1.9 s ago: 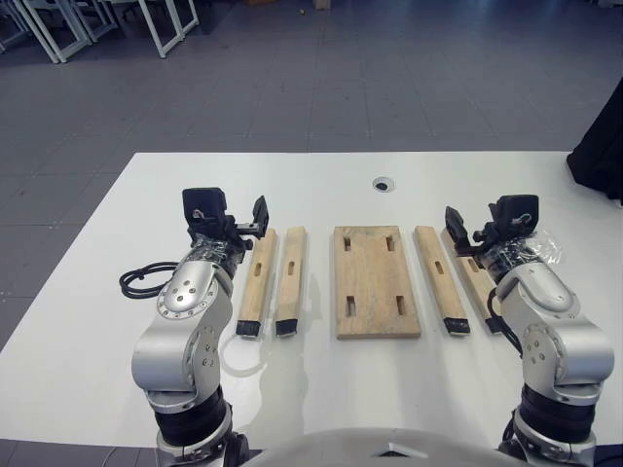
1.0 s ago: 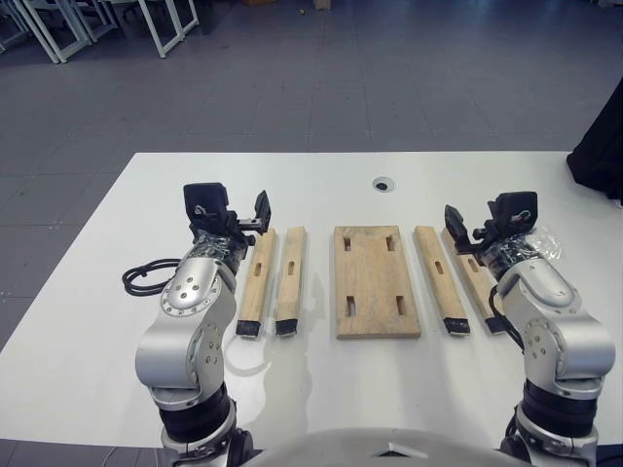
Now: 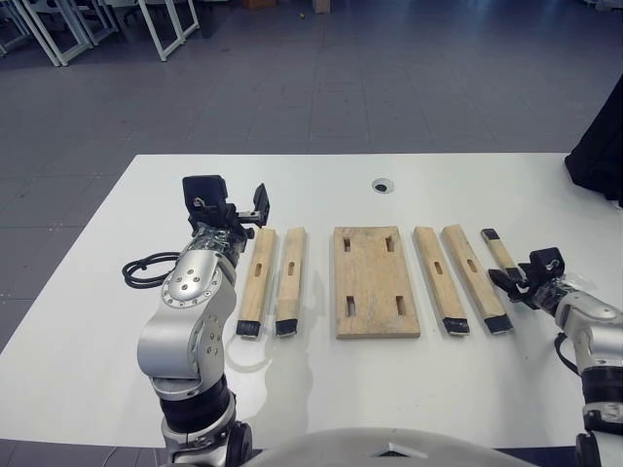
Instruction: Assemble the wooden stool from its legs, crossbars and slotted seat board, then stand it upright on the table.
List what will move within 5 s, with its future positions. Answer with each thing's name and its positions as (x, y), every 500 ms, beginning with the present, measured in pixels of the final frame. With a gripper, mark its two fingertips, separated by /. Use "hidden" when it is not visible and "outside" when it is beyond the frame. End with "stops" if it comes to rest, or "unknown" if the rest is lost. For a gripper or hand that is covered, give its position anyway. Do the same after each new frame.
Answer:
short wooden crossbar: (503, 255) (501, 227) (446, 126) (345, 155) (339, 165) (310, 175) (263, 214) (244, 250) (246, 252) (247, 257) (249, 261)
left gripper: (263, 183)/(219, 183) (278, 173)/(240, 173) (331, 131)/(317, 129) (336, 121)/(323, 109) (330, 131)/(317, 121) (298, 139)/(284, 130) (252, 178)/(238, 169) (235, 216)/(223, 208) (236, 221)/(224, 214) (240, 228)/(229, 223) (241, 234)/(230, 229)
right gripper: (489, 270)/(521, 264) (500, 240)/(516, 235) (445, 148)/(464, 138) (346, 176)/(364, 165) (341, 186)/(358, 175) (336, 194)/(361, 177) (362, 195)/(403, 177) (388, 195)/(436, 182) stops

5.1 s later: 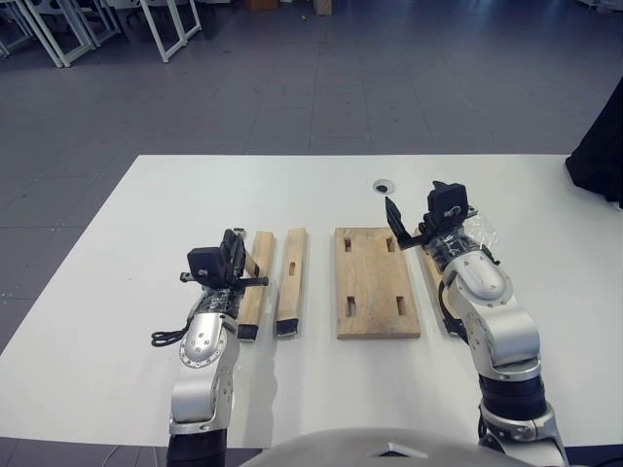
short wooden crossbar: (249, 262) (254, 242) (254, 241) (256, 242) (259, 243) (269, 167) (278, 91) (326, 54) (346, 81) (385, 61) (412, 60)
wooden leg with black tip: (256, 285) (266, 272) (266, 272) (266, 272) (266, 272) (301, 195) (336, 118) (399, 97) (426, 116) (460, 101) (478, 97)
left gripper: (240, 234)/(230, 230) (249, 174)/(227, 168) (244, 134)/(210, 134) (258, 229)/(222, 227) (272, 324)/(235, 321) (288, 261)/(262, 260) (305, 198)/(290, 199) (335, 190)/(324, 189) (346, 215)/(327, 210) (328, 246)/(309, 232) (326, 274)/(311, 250)
right gripper: (386, 196)/(434, 181) (385, 195)/(433, 181) (387, 195)/(436, 181) (392, 198)/(442, 185) (398, 201)/(448, 190) (387, 178)/(414, 178) (375, 155)/(380, 165) (384, 92)/(358, 136) (379, 90)/(368, 118) (414, 76)/(408, 101) (432, 77)/(430, 98)

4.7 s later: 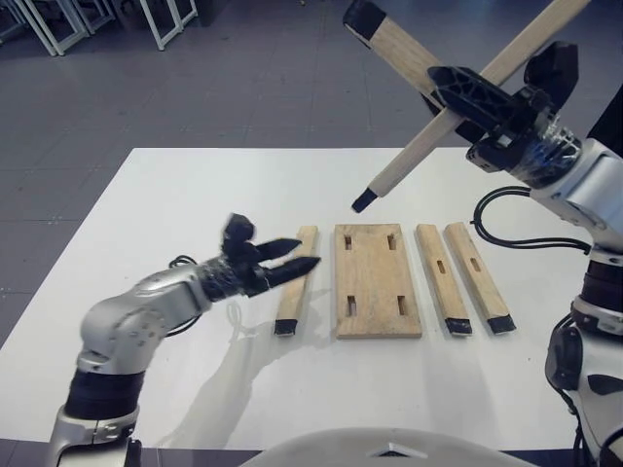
slotted wooden seat board: (376, 281) (370, 281) (364, 280) (340, 317) (341, 317) (340, 315) (342, 313) (342, 311) (341, 311) (340, 311) (356, 312)
short wooden crossbar: (401, 54) (419, 65) (437, 76) (390, 188) (373, 222) (367, 227) (373, 224) (373, 222) (372, 222) (368, 221) (360, 225)
wooden leg with black tip: (474, 95) (480, 98) (487, 100) (438, 200) (420, 230) (415, 234) (419, 231) (420, 230) (418, 229) (416, 227) (403, 220)
wooden leg with black tip: (477, 277) (477, 277) (477, 277) (477, 277) (477, 277) (477, 277) (477, 277) (477, 277) (477, 277) (477, 277) (480, 260)
left gripper: (320, 259)/(302, 241) (331, 284)/(318, 256) (341, 308)/(334, 271) (308, 329)/(301, 292) (307, 325)/(299, 289) (308, 325)/(300, 288) (310, 324)/(302, 287) (310, 321)/(301, 286) (308, 319)/(298, 285) (308, 319)/(296, 282) (313, 319)/(303, 280)
right gripper: (428, 71)/(423, 94) (434, 81)/(435, 100) (440, 91)/(446, 105) (400, 203)/(414, 195) (382, 238)/(396, 225) (375, 246)/(388, 229) (384, 258)/(398, 239) (400, 202)/(422, 192) (430, 121)/(464, 126) (491, 161)/(543, 162) (487, 191)/(531, 190)

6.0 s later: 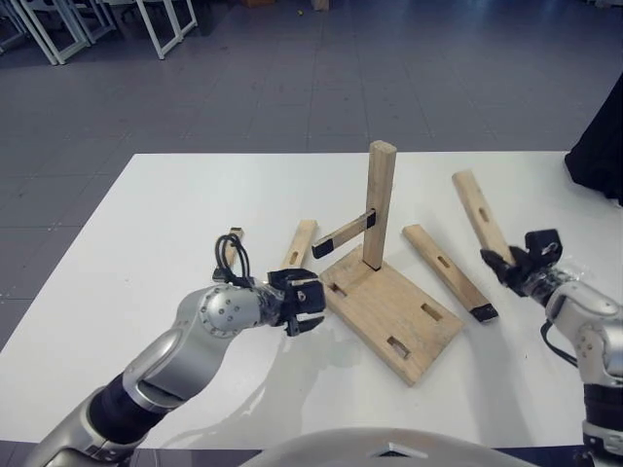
slotted wooden seat board: (387, 314) (387, 314) (387, 314) (387, 314) (387, 314) (382, 308) (377, 304) (376, 306) (376, 306) (382, 305) (381, 305)
short wooden crossbar: (344, 233) (344, 233) (344, 233) (344, 233) (344, 233) (341, 229) (340, 225) (342, 224) (345, 223) (353, 225) (356, 223)
wooden leg with black tip: (378, 206) (378, 206) (378, 206) (378, 206) (378, 206) (376, 202) (374, 199) (377, 200) (381, 201) (393, 202) (396, 203)
wooden leg with black tip: (486, 225) (374, 138) (317, 148) (274, 182) (231, 216) (262, 234) (288, 247) (298, 237) (304, 233) (312, 233) (315, 230)
left gripper: (324, 318)/(317, 276) (316, 185)/(301, 181) (301, 173)/(288, 174) (284, 190)/(275, 188) (267, 208)/(262, 201) (295, 232)/(286, 220) (320, 249)/(307, 234) (328, 242)/(315, 228) (333, 240)/(319, 226) (341, 242)/(327, 226) (343, 240)/(331, 224)
right gripper: (481, 251)/(508, 246) (412, 223)/(429, 208) (412, 225)/(425, 206) (430, 235)/(440, 212) (448, 244)/(455, 219) (420, 305)/(428, 274) (396, 355)/(406, 318) (391, 355)/(401, 318) (382, 314)/(393, 283) (346, 184)/(362, 173) (332, 225)/(346, 210)

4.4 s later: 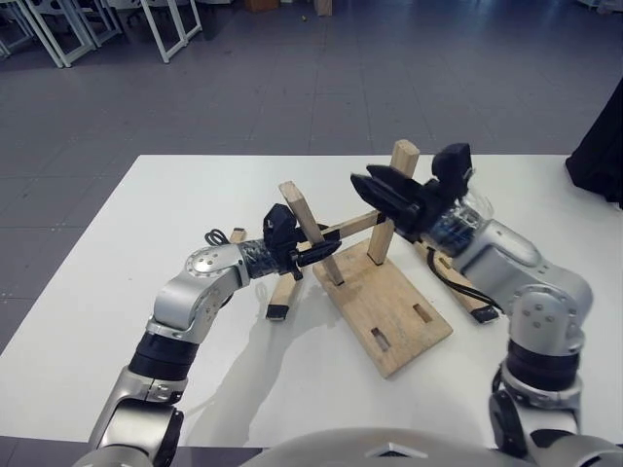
slotted wooden seat board: (382, 306) (383, 304) (377, 309) (371, 315) (366, 318) (364, 312) stops
short wooden crossbar: (228, 254) (228, 254) (228, 254) (228, 254) (228, 254) (227, 254) (225, 254) (224, 253) (222, 246) (231, 202) (281, 149)
wooden leg with black tip: (392, 202) (395, 201) (398, 208) (401, 214) (404, 218) (407, 214) stops
wooden leg with black tip: (311, 233) (315, 231) (314, 229) (313, 227) (312, 224) (314, 217) stops
left gripper: (341, 243)/(326, 227) (344, 239)/(331, 224) (341, 240)/(332, 224) (338, 241)/(332, 225) (332, 245)/(329, 226) (310, 256)/(306, 230) (282, 259)/(275, 241) (254, 261)/(244, 253) (231, 257)/(219, 257) (237, 227)/(225, 231) (280, 201)/(265, 202)
right gripper: (350, 176)/(367, 166) (328, 216)/(343, 201) (349, 260)/(360, 244) (369, 304)/(377, 287) (384, 338)/(390, 321) (376, 332)/(383, 315) (370, 308)/(379, 292) (365, 284)/(376, 269) (361, 263)/(374, 249) (362, 235)/(377, 223) (355, 149)/(370, 146)

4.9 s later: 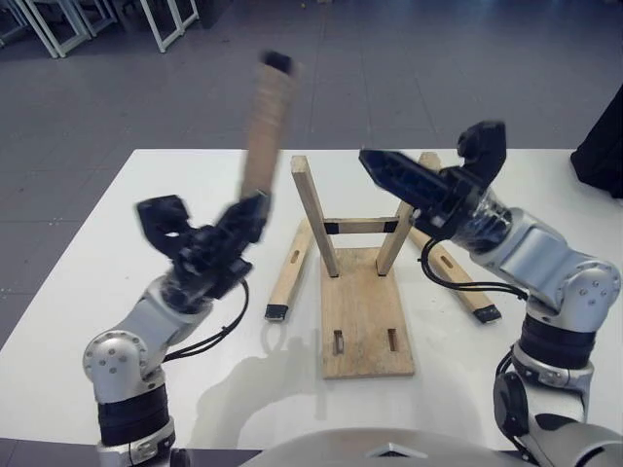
short wooden crossbar: (266, 137) (340, 195) (346, 197) (395, 207) (463, 225) (460, 233) (463, 233) (470, 233) (469, 240) (475, 241) (482, 240)
wooden leg with black tip: (451, 272) (451, 272) (451, 272) (451, 272) (451, 272) (452, 273) (457, 274) (460, 275) (459, 277) (463, 276) (470, 274)
left gripper: (267, 195)/(251, 197) (335, 226)/(320, 225) (343, 227)/(327, 227) (312, 227)/(296, 230) (262, 233)/(246, 238) (261, 246)/(240, 249) (260, 246)/(240, 248) (262, 247)/(241, 250) (260, 245)/(241, 248) (262, 247)/(243, 250) (266, 249)/(246, 252)
right gripper: (360, 154)/(370, 152) (337, 129)/(369, 123) (338, 141)/(363, 138) (387, 161)/(408, 161) (459, 193)/(476, 192) (454, 207)/(469, 204) (457, 208)/(472, 205) (464, 207)/(481, 204) (464, 214)/(479, 212) (467, 223)/(485, 221) (472, 232)/(492, 231)

